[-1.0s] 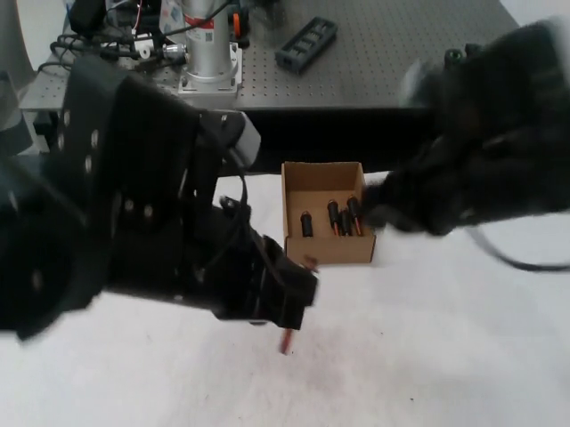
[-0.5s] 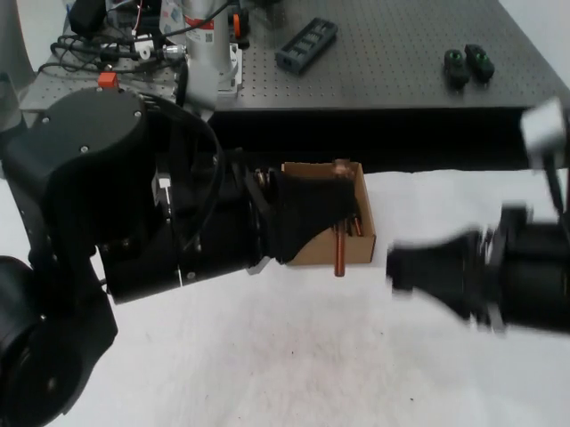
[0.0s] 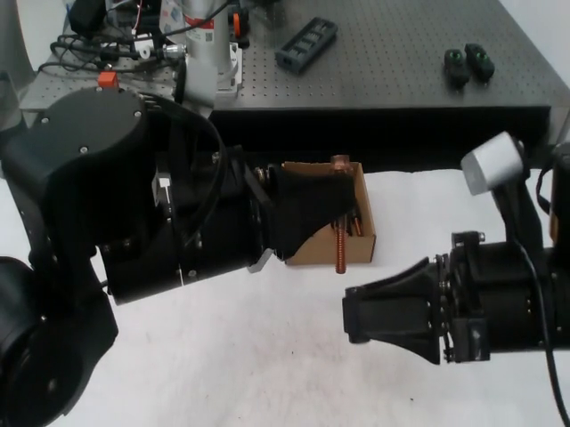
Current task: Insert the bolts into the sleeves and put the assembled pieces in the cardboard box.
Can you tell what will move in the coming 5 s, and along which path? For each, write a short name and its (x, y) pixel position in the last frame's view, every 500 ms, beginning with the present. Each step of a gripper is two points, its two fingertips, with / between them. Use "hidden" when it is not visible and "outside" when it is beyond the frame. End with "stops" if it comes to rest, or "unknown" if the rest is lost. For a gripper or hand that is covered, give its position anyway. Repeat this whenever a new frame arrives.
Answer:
copper bolt: (340, 213) (339, 207) (338, 200) (338, 197) (338, 194) (340, 197) (345, 231) (358, 153) (322, 218) stops
black sleeve: (356, 315) (350, 300) (345, 287) (344, 284) (344, 280) (343, 262) (345, 222) (359, 148) (320, 213) stops
left gripper: (349, 191)/(347, 199) (348, 182)/(346, 191) (346, 174)/(345, 183) (346, 170)/(344, 179) (346, 166)/(344, 175) (348, 167)/(346, 176) (359, 177)/(343, 208) (332, 211)/(306, 241) (262, 274)/(271, 306) (176, 362)/(191, 404) (149, 397)/(153, 425)
right gripper: (348, 317)/(351, 307) (342, 301)/(345, 293) (337, 288)/(340, 280) (337, 284)/(340, 276) (337, 280)/(340, 272) (336, 261)/(339, 254) (337, 220)/(339, 214) (352, 150)/(354, 140) (304, 189)/(330, 213) (315, 141)/(346, 153) (431, 315)/(448, 384)

